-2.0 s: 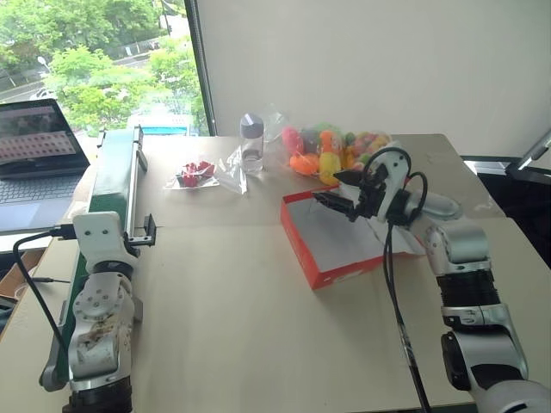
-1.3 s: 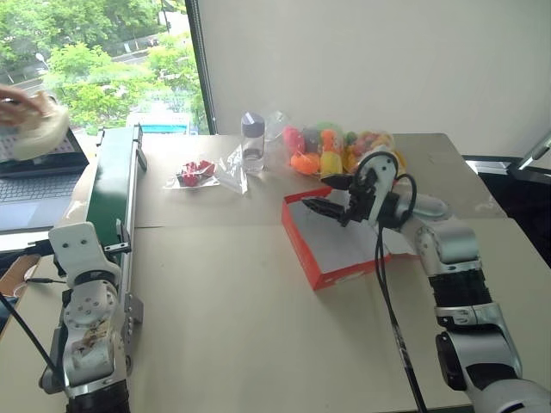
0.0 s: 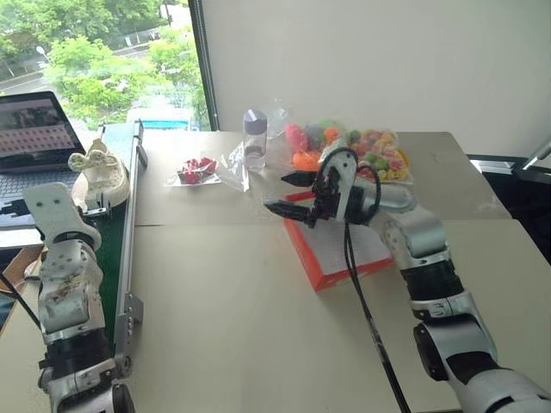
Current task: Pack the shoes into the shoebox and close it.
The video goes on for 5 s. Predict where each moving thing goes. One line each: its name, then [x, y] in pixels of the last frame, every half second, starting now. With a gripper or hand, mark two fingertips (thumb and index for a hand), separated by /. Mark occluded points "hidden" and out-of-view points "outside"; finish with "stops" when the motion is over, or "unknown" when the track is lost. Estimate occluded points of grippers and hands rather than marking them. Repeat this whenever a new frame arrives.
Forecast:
cream clog shoe with bow: [102, 176] [97, 209] [129, 194] [167, 167] [226, 140] [274, 129] [301, 127] [306, 127] [303, 125] [336, 127] [354, 206]
left gripper: [60, 205]/[102, 194] [79, 200]/[112, 195] [117, 177]/[139, 174] [158, 143]/[173, 140] [221, 111]/[232, 106] [268, 100]/[280, 95] [297, 99]/[309, 95] [304, 98]/[315, 95] [300, 94]/[312, 90] [244, 140]/[269, 149] [258, 170]/[280, 184]
right gripper: [281, 178]/[263, 205] [285, 185]/[268, 212] [298, 162]/[280, 180] [314, 133]/[293, 141] [331, 87]/[320, 87] [339, 85]/[328, 86] [338, 84]/[326, 86] [320, 102]/[309, 106] [316, 108]/[310, 111] [353, 105]/[347, 108] [359, 187]/[354, 190]

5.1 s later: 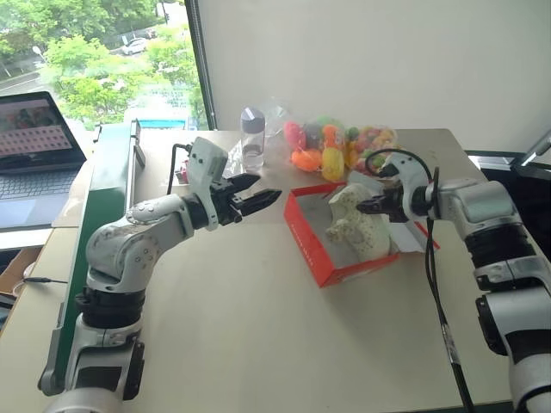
cream clog shoe with bow: [358, 222] [353, 221] [343, 224] [343, 224] [343, 224] [343, 224] [345, 224] stops
cream clog shoe with bow: hidden hidden hidden hidden [102, 132] [96, 154] [95, 184] [106, 216] [115, 240] [123, 246] [152, 224]
left gripper: [261, 176]/[282, 191] [252, 177]/[275, 193] [242, 180]/[265, 194] [167, 174]/[199, 179] [97, 216]/[141, 210] [80, 236]/[124, 227] [54, 237]/[97, 228] [64, 234]/[100, 226] [95, 234]/[121, 229] [106, 238]/[120, 234] [136, 215]/[147, 212]
right gripper: [361, 203]/[356, 206] [348, 177]/[342, 192] [331, 151]/[324, 178] [318, 123]/[298, 146] [272, 174]/[262, 200] [238, 202]/[229, 232] [234, 202]/[223, 232] [238, 202]/[225, 233] [242, 203]/[230, 234] [247, 199]/[233, 229] [251, 183]/[236, 207]
human hand: outside outside outside outside [86, 125]/[120, 120] outside outside [35, 182]/[56, 145] outside outside outside

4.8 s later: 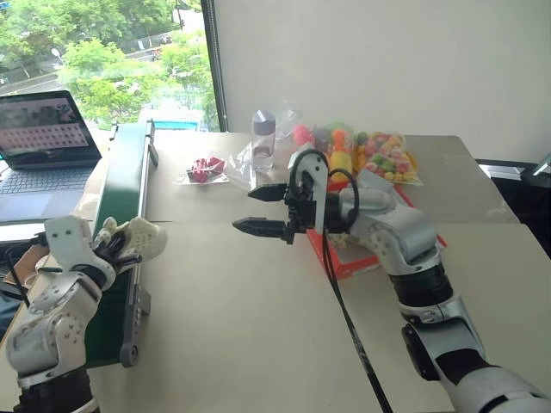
cream clog shoe with bow: [129, 243] [185, 197] [241, 151] [257, 144] [280, 137] [353, 134] [362, 189] [348, 206] [352, 223] [354, 227] [354, 233]
left gripper: [113, 234]/[124, 231] [171, 187]/[182, 184] [230, 141]/[241, 138] [235, 131]/[256, 130] [232, 131]/[257, 133] [233, 135]/[257, 138] [237, 142]/[260, 147] [231, 142]/[254, 147] [230, 145]/[254, 150] stops
right gripper: [247, 194]/[232, 224] [256, 166]/[241, 183] [264, 137]/[251, 142] [268, 138]/[259, 140] [296, 132]/[290, 133] [369, 128]/[363, 129] [375, 184]/[369, 186] [361, 201]/[355, 203] [360, 218]/[354, 220] [362, 230]/[357, 234] [355, 247]/[348, 253]

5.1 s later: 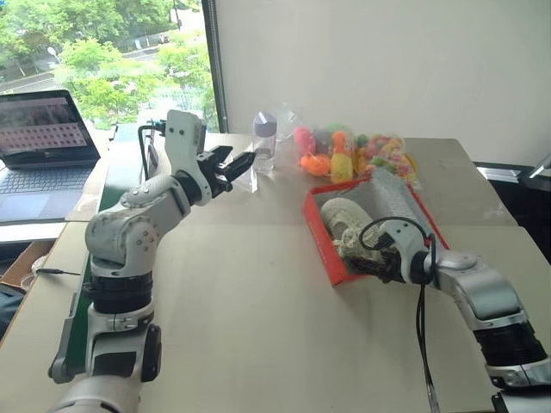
cream clog shoe with bow: [355, 231] [362, 235] [362, 237] [362, 244] [362, 247] [362, 248] [363, 249] [365, 247] [364, 246] [362, 247] [371, 250]
cream clog shoe with bow: [354, 234] [359, 211] [361, 238] [366, 245] [372, 251] [365, 256] [359, 262] [356, 261] [349, 259] [351, 257] [357, 260]
red shoebox with hinged lid: [366, 229] [368, 236] [366, 243] [366, 250] [366, 253] [366, 254] [367, 255] [367, 252] [365, 252] [365, 252] [372, 253]
left gripper: [232, 147]/[256, 152] [238, 148]/[261, 155] [238, 148]/[262, 155] [239, 148]/[262, 155] [243, 156]/[266, 163] [253, 183]/[273, 196] [262, 210]/[280, 228] [266, 222]/[282, 243] [269, 231]/[283, 253] [271, 232]/[285, 256] [281, 233]/[291, 257]
right gripper: [353, 250]/[346, 257] [379, 201]/[348, 219] [373, 205]/[352, 219] [377, 215]/[368, 225] [372, 222]/[367, 233] [354, 228]/[349, 238] [336, 235]/[332, 243] [333, 230]/[324, 243] [331, 221]/[319, 246] [346, 205]/[329, 224] [391, 188]/[372, 202]

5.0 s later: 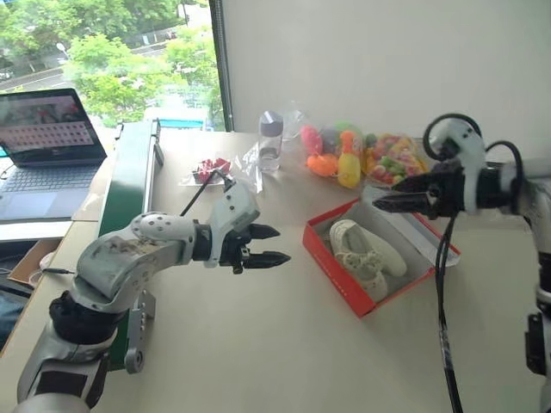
cream clog shoe with bow: [371, 250] [366, 247] [365, 246] [363, 246] [364, 246] [362, 245] [359, 244] [361, 245] [367, 249] stops
cream clog shoe with bow: [357, 260] [354, 257] [351, 261] [349, 264] [350, 263] [349, 262] [344, 264] [348, 266] [354, 268] stops
red shoebox with hinged lid: [372, 253] [368, 250] [367, 251] [364, 252] [366, 252] [364, 252] [357, 252] [361, 254] [368, 256] stops
left gripper: [281, 233]/[291, 257] [290, 234]/[299, 259] [282, 235]/[292, 259] [274, 237]/[286, 260] [275, 237]/[287, 261] [274, 237]/[285, 261] [269, 237]/[282, 262] [271, 238]/[283, 262] [275, 238]/[285, 262] [280, 238]/[288, 263] [275, 240]/[284, 266]
right gripper: [391, 188]/[372, 202] [403, 209]/[395, 213] [371, 221]/[363, 225] [343, 231]/[336, 236] [347, 200]/[340, 205] [343, 230]/[336, 236] [325, 244]/[318, 250] [352, 238]/[345, 243] [392, 229]/[385, 234] [437, 232]/[430, 237] [431, 245]/[424, 249]

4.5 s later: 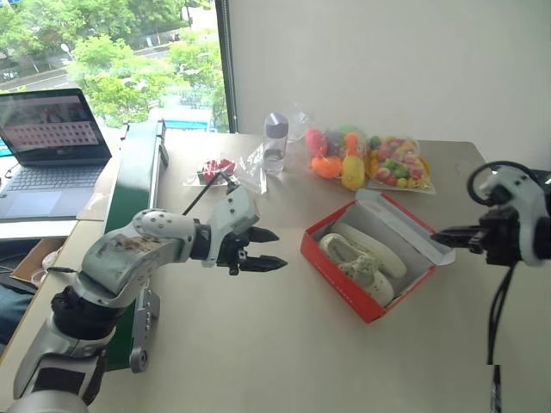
red shoebox with hinged lid: [372, 257] [370, 257] [368, 256] [364, 251] [375, 235] [358, 256] [357, 258] [355, 260] [358, 260] [378, 255] [378, 255]
left gripper: [280, 238]/[288, 263] [275, 240]/[284, 266] [270, 243]/[280, 268] [269, 245]/[278, 272] [264, 244]/[272, 269] [264, 242]/[273, 268] [259, 245]/[268, 272] [254, 249]/[263, 275] [253, 251]/[262, 278] [256, 244]/[263, 271] [245, 232]/[254, 259]
right gripper: [437, 232]/[430, 237] [431, 245]/[424, 249] [425, 257]/[419, 262] [422, 250]/[416, 253] [435, 227]/[429, 230] [411, 210]/[403, 212] [371, 232]/[363, 236] [331, 255]/[323, 259] [325, 259]/[317, 264] [358, 245]/[350, 250] [384, 228]/[376, 233]

